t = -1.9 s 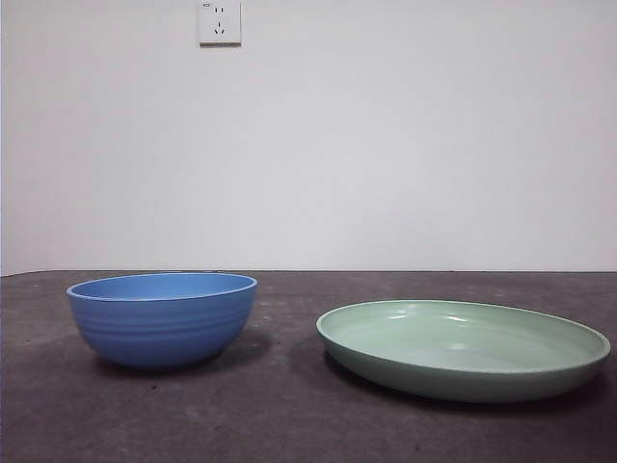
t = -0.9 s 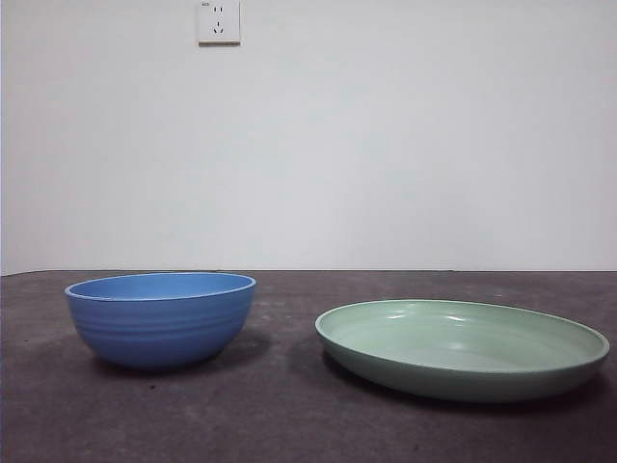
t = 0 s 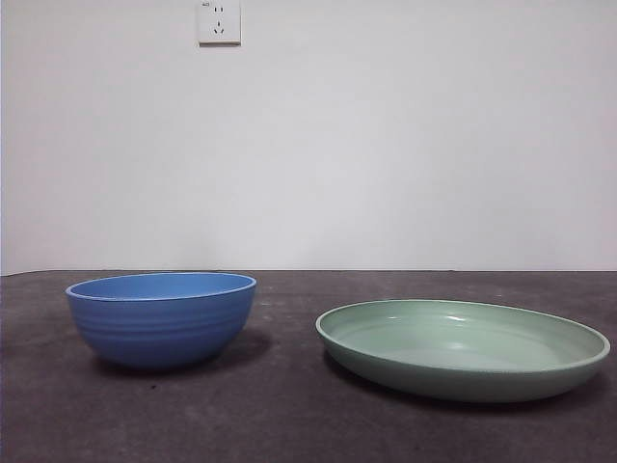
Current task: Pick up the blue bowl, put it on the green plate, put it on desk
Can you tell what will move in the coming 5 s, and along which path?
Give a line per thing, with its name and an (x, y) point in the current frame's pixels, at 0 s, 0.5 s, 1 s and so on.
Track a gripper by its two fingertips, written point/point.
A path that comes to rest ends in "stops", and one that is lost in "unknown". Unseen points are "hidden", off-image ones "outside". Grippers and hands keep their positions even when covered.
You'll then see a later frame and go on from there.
blue bowl: (161, 319) (161, 319) (161, 319) (161, 319) (161, 319) (161, 319) (161, 319) (161, 319) (161, 319) (149, 316) (154, 248)
left gripper: outside (107, 4)/(100, 14) (101, 21)/(96, 27) (89, 54)/(85, 60) (109, 35)/(61, 102) (114, 86)/(27, 178) (124, 216)/(29, 289) (135, 268)/(44, 325) (119, 304)/(53, 338) (89, 320)/(71, 331) (92, 253)/(83, 263)
right gripper: outside outside outside (575, 29)/(579, 36) (579, 34)/(584, 41) (583, 40)/(588, 46) (584, 41)/(589, 47) (584, 41)/(590, 48) (586, 43)/(591, 50) (589, 46)/(594, 53) outside

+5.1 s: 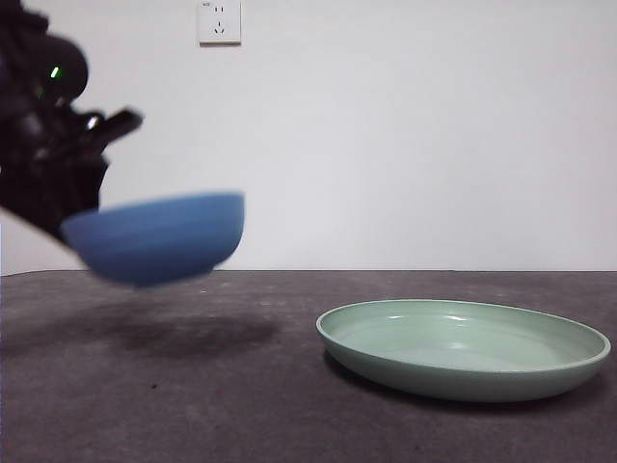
blue bowl: (155, 238) (256, 152) (377, 203) (452, 271) (460, 299) (463, 315) stops
left gripper: (94, 243)/(84, 254) (192, 172)/(184, 182) (305, 225)/(297, 235) (374, 277)/(367, 286) (382, 294)/(374, 301) (402, 299)/(366, 308) (403, 256)/(323, 277) (399, 176)/(302, 211) (390, 26)/(291, 38) outside outside

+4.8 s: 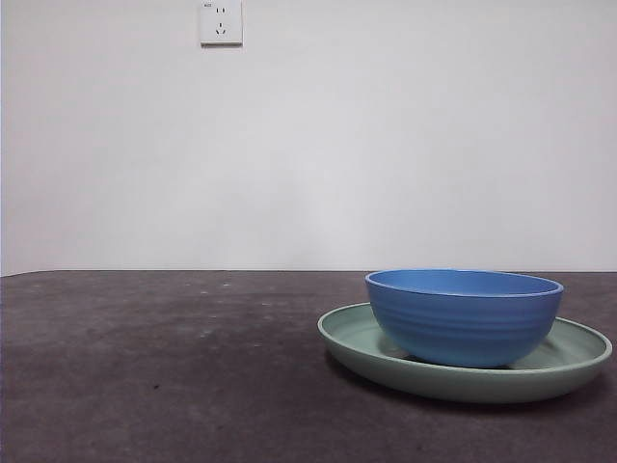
blue bowl: (463, 317) (463, 317) (463, 317) (463, 317) (463, 317) (455, 317) (449, 316) (445, 316) (423, 301) (359, 271) (291, 284)
green plate: (463, 350) (463, 350) (463, 350) (463, 350) (463, 350) (463, 350) (463, 350) (459, 351) (437, 336) (369, 305) (296, 319)
right gripper: outside outside outside (598, 132)/(615, 154) (595, 225)/(615, 248) (560, 299)/(612, 321) (545, 329)/(595, 341) (551, 342)/(578, 345) (534, 325)/(548, 323) (470, 292)/(482, 289) (405, 312)/(419, 309)

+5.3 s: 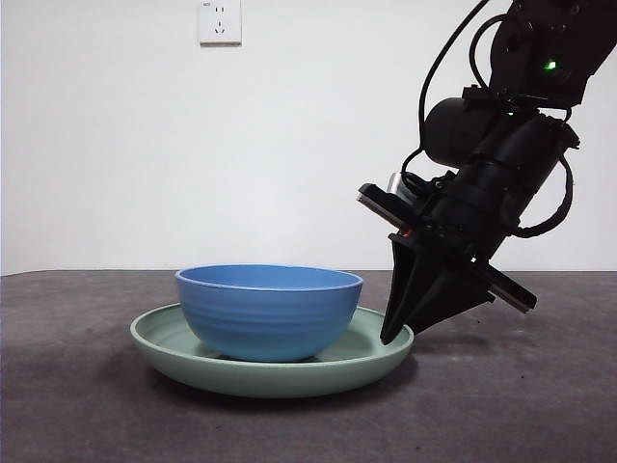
right gripper: (385, 343)/(400, 340) (378, 325)/(405, 339) (452, 203)/(547, 234) outside outside outside outside outside outside outside outside

